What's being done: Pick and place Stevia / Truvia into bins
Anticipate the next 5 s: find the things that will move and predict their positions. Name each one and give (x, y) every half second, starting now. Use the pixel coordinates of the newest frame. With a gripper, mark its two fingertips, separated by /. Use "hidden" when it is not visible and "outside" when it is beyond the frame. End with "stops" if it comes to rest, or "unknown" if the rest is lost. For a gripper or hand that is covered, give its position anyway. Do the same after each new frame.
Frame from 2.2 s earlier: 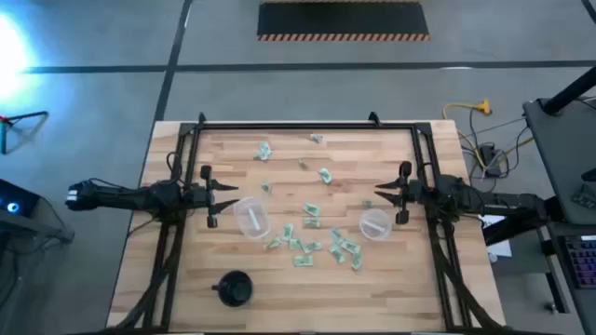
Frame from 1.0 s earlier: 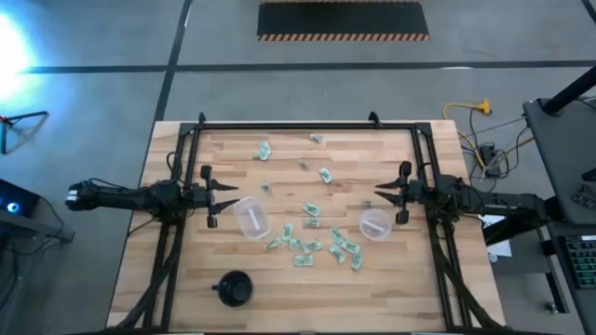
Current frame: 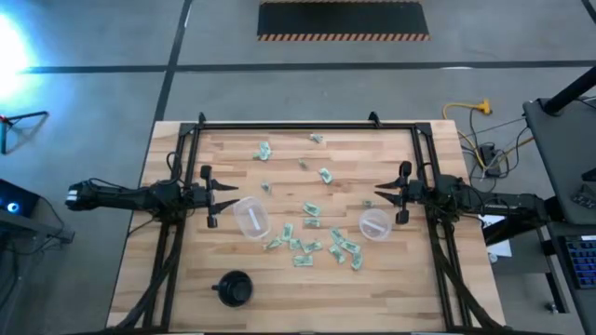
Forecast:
robot's left gripper: (241, 191)/(242, 201) (241, 191)/(242, 201) (241, 190)/(242, 199) (234, 179)/(235, 189) (239, 176)/(242, 185) (235, 164)/(239, 173) (246, 160)/(251, 169) (256, 163)/(261, 172) (267, 163)/(272, 172) (270, 151)/(275, 158) (252, 148)/(253, 157)
robot's right gripper: (374, 191)/(374, 187) (374, 191)/(374, 187) (378, 186)/(377, 183) (375, 190)/(375, 186) (365, 182)/(366, 178) (366, 176)/(368, 166) (357, 174)/(360, 164) (356, 181)/(359, 173) (352, 176)/(355, 167) (350, 184)/(352, 176) (349, 181)/(351, 173)

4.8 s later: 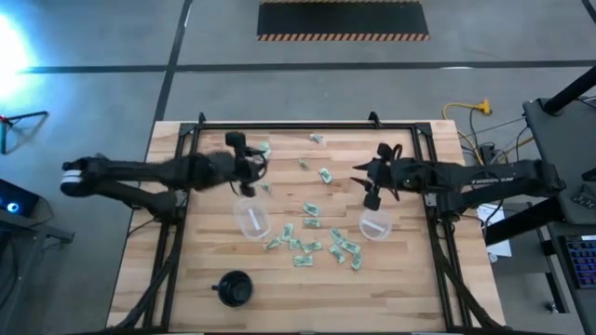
robot's left gripper: (265, 150)/(266, 160) (257, 133)/(259, 141) (264, 150)/(263, 157) (260, 148)/(260, 155) (257, 150)/(258, 156) (257, 151)/(259, 158) (254, 152)/(257, 158) (254, 155)/(256, 161) (257, 149)/(259, 156) (256, 149)/(258, 156) (258, 156)/(260, 162)
robot's right gripper: (351, 178)/(353, 170) (350, 180)/(351, 171) (356, 187)/(357, 179) (357, 189)/(358, 182) (356, 190)/(357, 183) (357, 191)/(357, 185) (357, 191)/(357, 185) (357, 191)/(357, 185) (357, 191)/(358, 186) (357, 195)/(357, 190) (357, 195)/(357, 191)

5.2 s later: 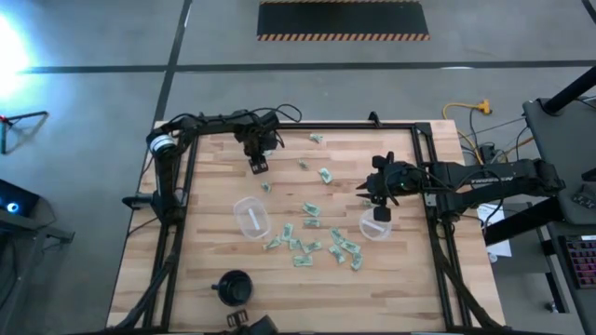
green sweetener packet: (261, 155) (258, 154) (258, 154) (259, 155) (260, 161) (262, 168) hidden hidden hidden hidden hidden
robot's left gripper: (256, 157)/(258, 163) (256, 143)/(261, 148) (256, 147)/(261, 151) (258, 153)/(264, 157) (262, 163)/(267, 167) (266, 164)/(267, 171) (267, 161)/(266, 168) (266, 161)/(265, 172) (263, 164)/(262, 175) stops

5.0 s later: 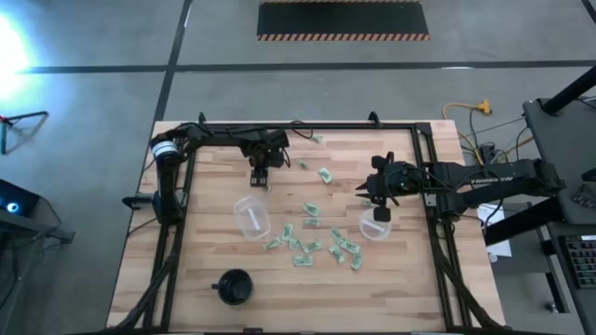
green sweetener packet: hidden hidden (255, 173) hidden hidden hidden (256, 213) stops
robot's left gripper: (261, 166)/(261, 174) (261, 170)/(261, 170) (260, 165)/(260, 166) (256, 188)/(256, 188) (253, 207)/(253, 207) (253, 208)/(252, 213) (262, 178)/(261, 187) (266, 180)/(266, 188) (267, 184)/(266, 191) (268, 181)/(267, 183) (268, 180)/(268, 180)

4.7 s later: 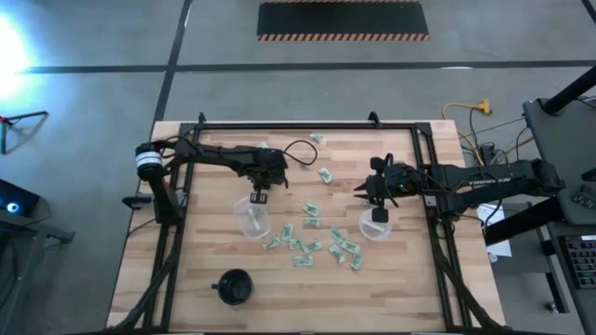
robot's left gripper: (267, 182)/(267, 182) (267, 178)/(267, 178) (255, 200)/(255, 200) (247, 213)/(247, 213) (247, 210)/(246, 216) (247, 200)/(247, 210) (244, 193)/(245, 202) (245, 191)/(245, 201) (245, 191)/(245, 201) (246, 191)/(247, 200) (250, 189)/(250, 198)
robot's right gripper: (354, 195)/(354, 191) (354, 195)/(354, 191) (348, 198)/(348, 194) (334, 181)/(335, 175) (325, 176)/(328, 166) (323, 178)/(327, 169) (326, 181)/(329, 172) (327, 178)/(329, 173) (329, 174)/(329, 174) (340, 180)/(340, 180) (369, 213)/(369, 213)

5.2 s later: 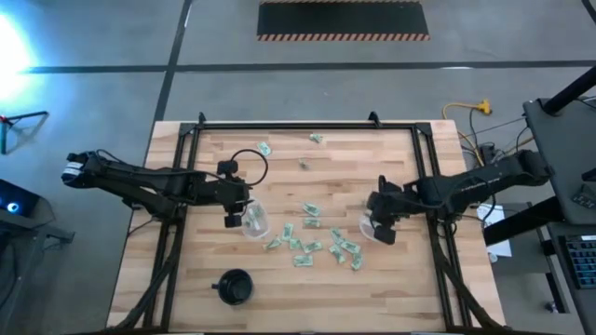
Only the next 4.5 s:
robot's right gripper: (372, 219)/(372, 219) (373, 224)/(373, 221) (369, 206)/(373, 199) (368, 201)/(373, 195) (361, 204)/(368, 196) (362, 207)/(371, 199) (363, 208)/(371, 200) (365, 203)/(366, 202) (358, 194)/(358, 194) (370, 220)/(370, 220)

